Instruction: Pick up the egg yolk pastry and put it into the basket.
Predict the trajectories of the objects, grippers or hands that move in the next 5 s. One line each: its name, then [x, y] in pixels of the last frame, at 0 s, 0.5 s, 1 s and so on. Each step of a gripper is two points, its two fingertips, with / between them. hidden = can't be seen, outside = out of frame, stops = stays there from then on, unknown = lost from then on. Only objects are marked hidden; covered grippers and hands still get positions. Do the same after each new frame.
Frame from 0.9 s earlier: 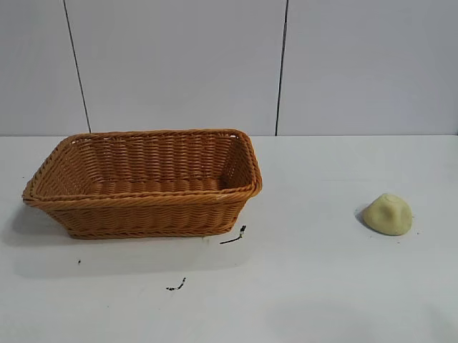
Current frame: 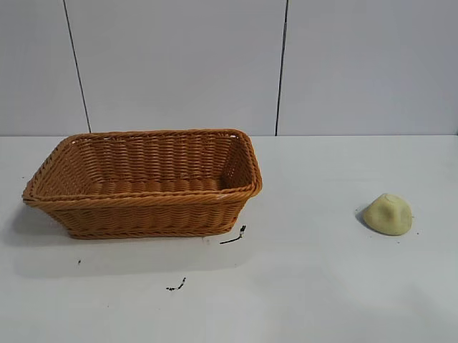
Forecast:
pale yellow egg yolk pastry: [388, 214] [388, 214] [388, 214] [388, 214] [388, 214] [388, 208] [390, 197] [396, 128] [351, 74] [235, 83] [179, 142]
black robot gripper: outside outside [413, 159]/[457, 154] [373, 179]/[436, 173] [353, 213]/[417, 205] [357, 214]/[410, 206] [372, 205]/[405, 196] [382, 138]/[410, 128] [337, 85]/[365, 73] [222, 93]/[247, 80] [168, 153]/[193, 138]

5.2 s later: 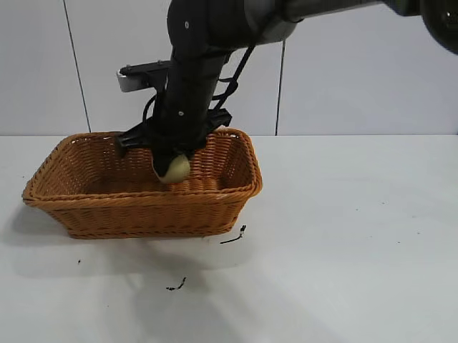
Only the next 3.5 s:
pale yellow egg yolk pastry: [172, 165] [167, 182] stops
black robot gripper: [161, 176]/[185, 161] [136, 174]/[192, 153] [177, 98]/[236, 88] [312, 93]/[370, 90] [354, 97]/[414, 97] [373, 91]/[441, 91] outside outside

